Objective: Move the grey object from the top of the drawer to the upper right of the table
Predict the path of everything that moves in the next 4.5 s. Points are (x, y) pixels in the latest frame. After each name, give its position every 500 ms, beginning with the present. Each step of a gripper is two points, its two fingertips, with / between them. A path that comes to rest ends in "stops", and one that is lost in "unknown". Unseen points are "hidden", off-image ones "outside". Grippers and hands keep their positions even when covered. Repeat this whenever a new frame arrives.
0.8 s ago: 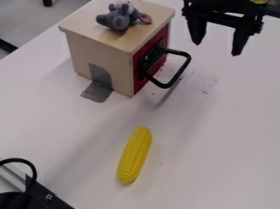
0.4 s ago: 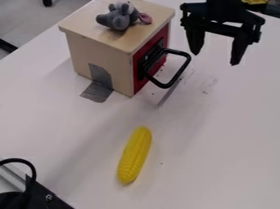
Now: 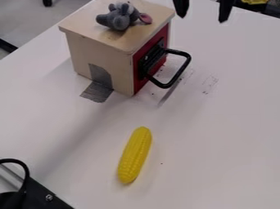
grey plush mouse: (122, 17) (122, 17) (122, 17) (122, 17) (120, 16) (130, 11) (199, 9) (226, 43) (238, 65) (242, 71)
black robot gripper: (182, 17)/(223, 22) (156, 16)/(194, 22) (130, 14)/(166, 22) (104, 13)/(137, 22) (103, 21)/(127, 26) (120, 25)/(136, 25) (191, 24)/(209, 22) (218, 54)/(236, 56) (221, 62)/(248, 67) (221, 50)/(256, 56)

